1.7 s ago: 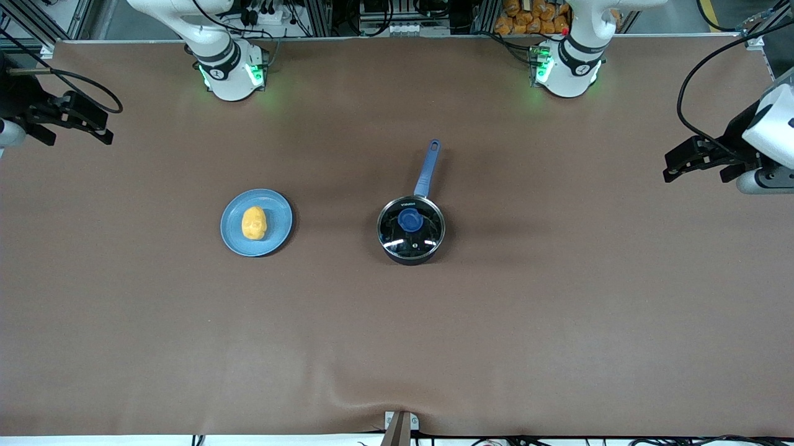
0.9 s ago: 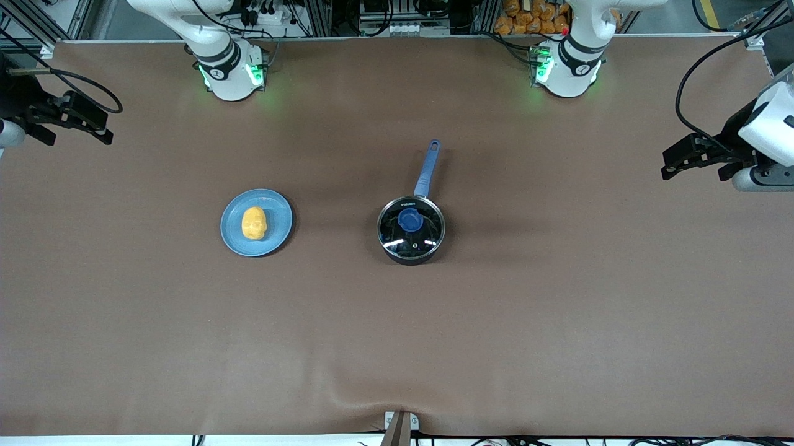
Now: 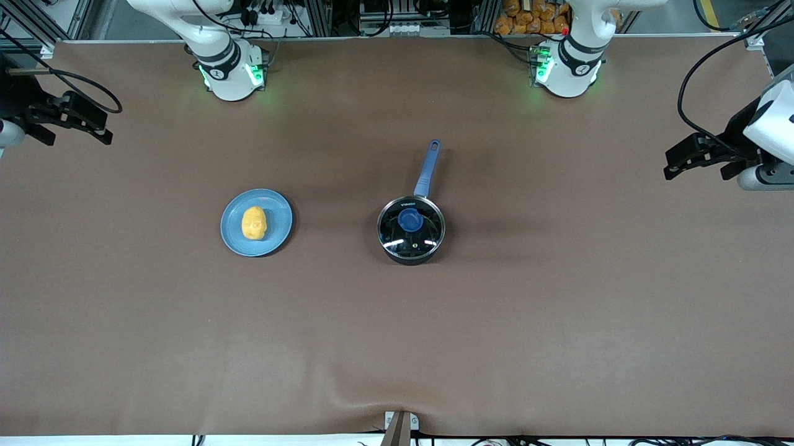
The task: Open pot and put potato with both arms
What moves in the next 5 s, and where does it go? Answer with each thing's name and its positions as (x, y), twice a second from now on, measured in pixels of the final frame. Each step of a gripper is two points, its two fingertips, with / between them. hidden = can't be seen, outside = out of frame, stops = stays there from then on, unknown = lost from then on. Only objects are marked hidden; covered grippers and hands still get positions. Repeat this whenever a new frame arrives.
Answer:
robot's left gripper: (668, 176)/(721, 175) (652, 187)/(701, 182) (612, 190)/(659, 185) (588, 202)/(634, 196) (478, 226)/(518, 214) (422, 235)/(455, 219) (401, 224)/(433, 209) (400, 225)/(431, 210) (398, 224)/(429, 209) (398, 224)/(429, 210) (401, 225)/(423, 215)

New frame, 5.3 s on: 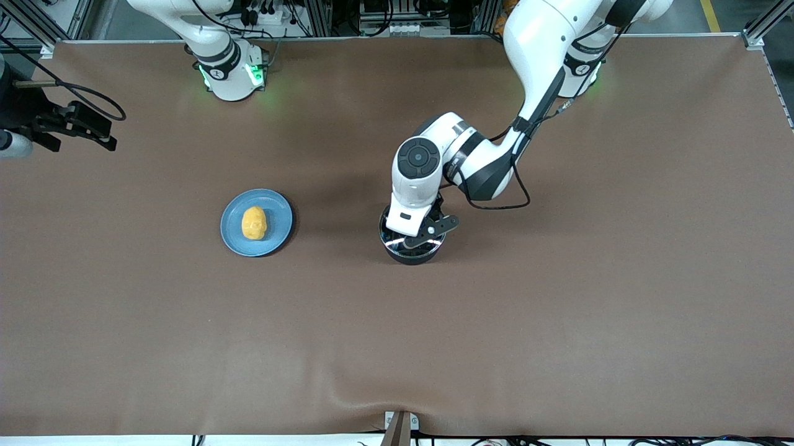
glass lid with blue knob: (413, 225) (435, 232) (500, 233) (572, 243) (567, 248) stops
yellow potato: (254, 223) (254, 223) (254, 223) (254, 223) (254, 223) (254, 223) (254, 223) (254, 223) (254, 223) (256, 227) (335, 224)
robot's left gripper: (401, 225)/(422, 215) (423, 229)/(446, 218) (490, 231)/(516, 221) (566, 240)/(592, 234) (561, 247)/(583, 243) (562, 248)/(583, 245) (562, 250)/(594, 245) (590, 240)/(628, 234) (628, 201)/(674, 194) (667, 174)/(719, 169) (665, 173)/(717, 168)
robot's right gripper: (61, 146)/(113, 146) (68, 150)/(119, 148) (110, 170)/(153, 170) (163, 195)/(202, 197) (205, 213)/(239, 214) (229, 230)/(261, 230) (235, 233)/(266, 232) (236, 229)/(266, 229) (242, 229)/(262, 229) (244, 234)/(266, 234) (319, 231)/(343, 230)

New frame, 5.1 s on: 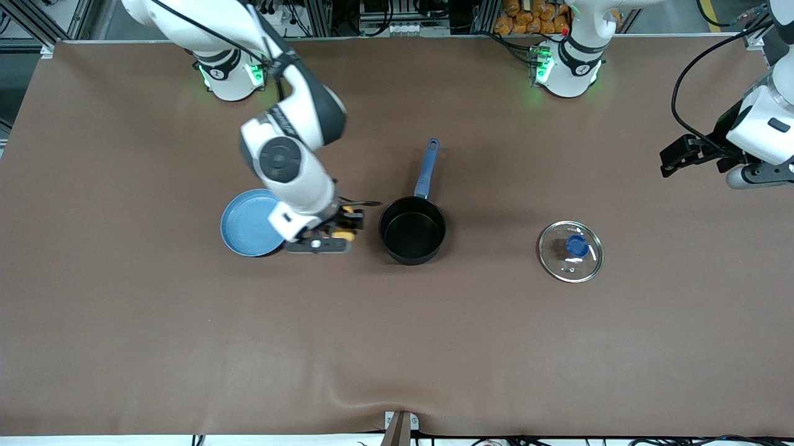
yellow potato: (344, 224) (387, 227) (406, 227) (412, 226) stops
robot's right gripper: (328, 231)/(352, 231) (380, 232)/(403, 234) (398, 228)/(420, 231) (402, 226)/(424, 229) (406, 228)/(427, 231) (406, 228)/(427, 231) (400, 225)/(432, 231) (379, 221)/(418, 230) (243, 234)/(283, 246) (135, 215)/(185, 223) (50, 149)/(102, 156)

